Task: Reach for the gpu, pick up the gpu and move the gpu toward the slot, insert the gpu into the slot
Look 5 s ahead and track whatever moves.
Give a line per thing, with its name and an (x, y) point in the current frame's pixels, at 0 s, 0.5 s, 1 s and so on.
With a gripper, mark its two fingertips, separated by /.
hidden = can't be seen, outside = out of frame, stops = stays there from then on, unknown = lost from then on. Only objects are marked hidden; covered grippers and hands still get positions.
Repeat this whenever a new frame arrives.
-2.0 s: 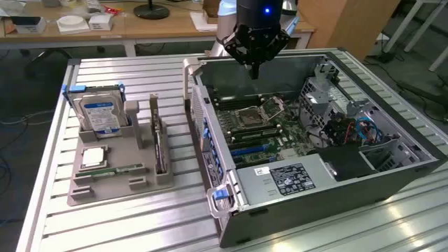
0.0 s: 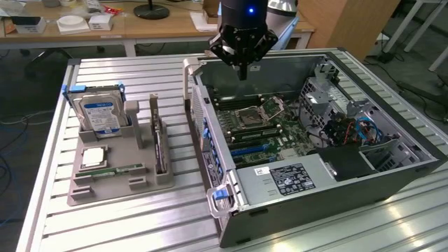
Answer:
gripper: (242, 78)/(242, 78) (237, 78)/(237, 78) (233, 79)/(233, 79) (229, 79)/(228, 79) (224, 79)/(224, 79) (220, 80)/(220, 80) (215, 80)/(215, 80) (211, 81)/(211, 81) (206, 81)/(206, 81) (202, 81)/(202, 81) (197, 82)/(197, 82)

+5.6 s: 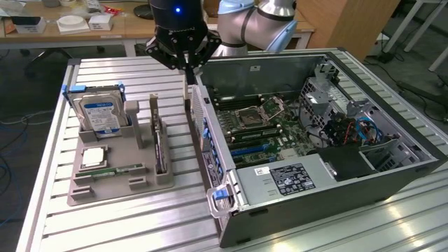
gripper: (191, 82)/(191, 82) (184, 83)/(184, 83) (178, 84)/(178, 84) (171, 85)/(171, 85) (164, 85)/(164, 85) (158, 86)/(158, 86) (154, 86)/(153, 86) (149, 87)/(149, 87) stops

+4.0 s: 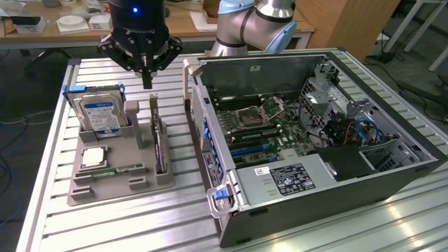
gripper: (148, 87)/(148, 87) (148, 87)/(148, 87) (148, 87)/(148, 87) (150, 87)/(146, 87) (155, 87)/(140, 87) (159, 86)/(135, 87) (159, 89)/(135, 91) (160, 95)/(136, 97) (161, 99)/(137, 101) (161, 104)/(137, 106) (162, 107)/(138, 109)

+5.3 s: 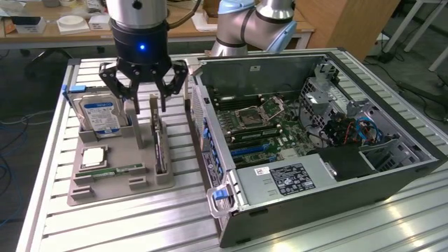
gripper: (162, 109)/(139, 111) (163, 112)/(141, 114) (164, 115)/(141, 117) (164, 118)/(142, 121) (165, 121)/(143, 124) (165, 124)/(144, 127) (166, 127)/(145, 130) (166, 130)/(145, 132) (167, 131)/(146, 134) (167, 134)/(147, 137) (168, 136)/(147, 139)

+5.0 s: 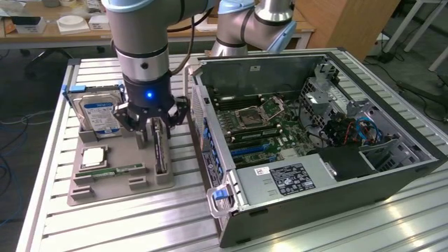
gripper: (168, 136)/(147, 139) (168, 139)/(147, 142) (167, 140)/(148, 143) (167, 142)/(148, 145) (168, 144)/(148, 147) (168, 145)/(148, 148) (168, 145)/(148, 148) (168, 145)/(149, 148) (166, 146)/(151, 148) stops

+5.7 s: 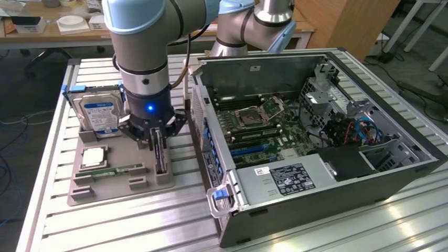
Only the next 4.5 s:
graphics card: (158, 143) (158, 143) (158, 143) (158, 143) (158, 143) (157, 140) (157, 138) (156, 135) (155, 131) (155, 129)
gripper: (164, 146)/(152, 148) (164, 146)/(152, 148) (163, 146)/(153, 148) (162, 147)/(154, 148) (162, 147)/(154, 148) (161, 146)/(154, 147) (161, 142)/(153, 143) (160, 138)/(153, 139) (160, 133)/(152, 134) (159, 132)/(152, 133)

